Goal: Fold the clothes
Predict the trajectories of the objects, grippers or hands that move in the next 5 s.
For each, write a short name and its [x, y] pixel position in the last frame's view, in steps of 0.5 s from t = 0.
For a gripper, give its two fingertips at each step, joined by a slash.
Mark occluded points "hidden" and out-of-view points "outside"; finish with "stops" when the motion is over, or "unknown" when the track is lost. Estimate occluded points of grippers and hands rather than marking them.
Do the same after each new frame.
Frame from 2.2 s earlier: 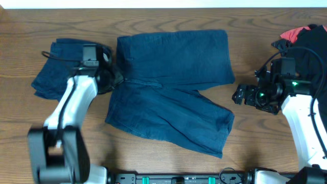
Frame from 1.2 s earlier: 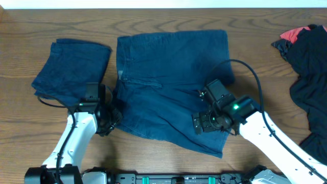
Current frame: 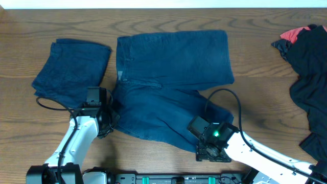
robot's left gripper: [113, 119]/[114, 119] [113, 119]/[114, 119] [113, 119]/[114, 119] [113, 119]/[114, 119] [113, 119]/[114, 119] [114, 120]/[115, 119] [114, 120]/[115, 119] [114, 119]/[115, 119] [119, 116]/[119, 115] stops
robot's right gripper: [200, 156]/[218, 157] [184, 148]/[204, 163] [197, 148]/[206, 164] [205, 139]/[213, 156] [205, 142]/[213, 158] [201, 140]/[208, 156] [203, 145]/[207, 154] [222, 137]/[225, 146] [229, 123]/[233, 128] [238, 118]/[243, 123] [230, 116]/[243, 129]

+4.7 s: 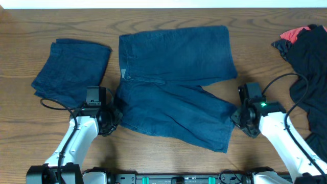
dark blue shorts: [176, 85] [176, 85] [176, 85] [176, 85] [176, 85] [176, 85] [177, 85] [177, 84] [176, 81] [171, 77] [172, 69]
robot's left gripper: [120, 116]/[121, 116] [120, 116]/[121, 115] [120, 115]/[121, 115] [120, 115]/[121, 114] [120, 115]/[121, 115] [120, 115]/[121, 114] [120, 115]/[121, 115] [120, 115]/[121, 115] [121, 117]/[122, 117] [118, 115]/[119, 115] [114, 96]/[114, 95]
robot's right gripper: [239, 121]/[247, 128] [227, 123]/[234, 133] [217, 138]/[222, 148] [215, 139]/[219, 151] [217, 144]/[220, 156] [219, 143]/[221, 151] [220, 143]/[221, 148] [222, 144]/[222, 144] [228, 138]/[228, 138] [241, 112]/[241, 112] [248, 64]/[248, 64]

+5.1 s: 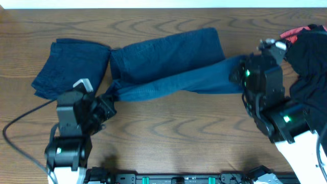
dark blue shorts: [173, 67] [171, 65] [171, 63] [171, 63] [171, 63] [172, 64] [176, 76] [178, 87] [177, 92] stops
robot's left gripper: [114, 91]/[114, 91] [115, 57]/[116, 57] [118, 53]/[119, 53] [109, 60]/[125, 49] [105, 65]/[124, 55] [120, 75]/[130, 70] [126, 92]/[129, 90] [128, 114]/[129, 114] [121, 83]/[132, 79] [115, 84]/[127, 80] [107, 93]/[125, 84]
robot's right gripper: [247, 54]/[247, 54] [233, 29]/[233, 29] [223, 27]/[223, 27] [213, 33]/[237, 35] [229, 42]/[254, 47] [218, 63]/[225, 64] [226, 80]/[233, 80] [237, 87]/[240, 87] [241, 73]/[244, 73] [239, 74]/[242, 74] [237, 75]/[240, 76]

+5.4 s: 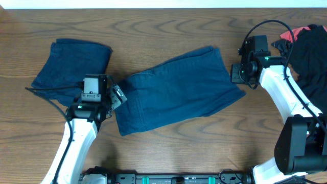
dark blue shorts: [177, 92] [177, 92] [180, 93] [173, 99] [157, 83] [158, 80] [159, 76] [163, 70] [175, 66] [188, 63] [191, 68]
robot's left gripper: [102, 101]/[123, 88] [120, 105]/[135, 95] [130, 103]/[131, 103] [129, 92]/[129, 92] [128, 64]/[129, 64] [128, 66]/[129, 66] [128, 58]/[129, 58] [140, 52]/[140, 52] [167, 44]/[168, 44] [184, 44]/[184, 43] [196, 54]/[198, 53]
robot's right gripper: [237, 77]/[240, 77] [237, 79]/[240, 79] [227, 79]/[230, 79] [181, 92]/[181, 92] [154, 111]/[154, 111] [152, 107]/[152, 107] [204, 88]/[204, 88] [206, 96]/[206, 96] [203, 94]/[203, 94] [200, 95]/[200, 95] [200, 95]/[200, 95]

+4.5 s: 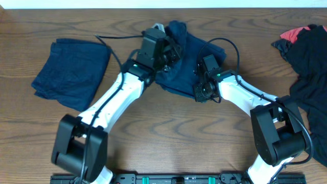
dark blue shorts: [188, 63] [191, 68] [190, 73] [190, 75] [191, 75] [194, 77] [189, 82] stops
robot's left gripper: [184, 44]/[184, 43] [196, 54]/[198, 53] [183, 50]/[199, 46] [152, 45]/[167, 37] [153, 71]/[167, 64] [156, 89]/[172, 86] [147, 118]/[163, 116] [137, 77]/[157, 75] [143, 45]/[161, 43] [153, 61]/[169, 58] [158, 79]/[171, 79]
robot's right gripper: [200, 95]/[200, 95] [200, 95]/[200, 95] [214, 102]/[214, 102] [220, 66]/[221, 66] [210, 83]/[210, 83] [214, 81]/[214, 81] [215, 66]/[217, 66] [219, 70]/[224, 70] [197, 98]/[201, 97] [192, 111]/[196, 109] [201, 107]/[207, 105]

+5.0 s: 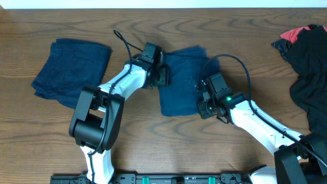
dark blue shorts: [188, 82] [180, 91] [176, 95] [178, 96] [182, 99] [187, 102] [147, 65] [88, 59] [73, 67] [72, 70] [72, 71]
robot's left gripper: [158, 79]/[171, 79] [158, 110]/[166, 110] [144, 74]/[169, 76] [151, 65]/[170, 73] [156, 76]/[173, 84] [177, 91]/[178, 92] [148, 60]/[150, 61] [56, 46]/[57, 45] [52, 73]/[53, 73] [44, 93]/[51, 84] [24, 80]/[35, 61]
robot's right gripper: [201, 107]/[207, 105] [214, 83]/[220, 82] [214, 89]/[221, 88] [214, 94]/[222, 93] [214, 94]/[222, 93] [214, 93]/[222, 92] [232, 83]/[241, 83] [239, 87]/[249, 88] stops

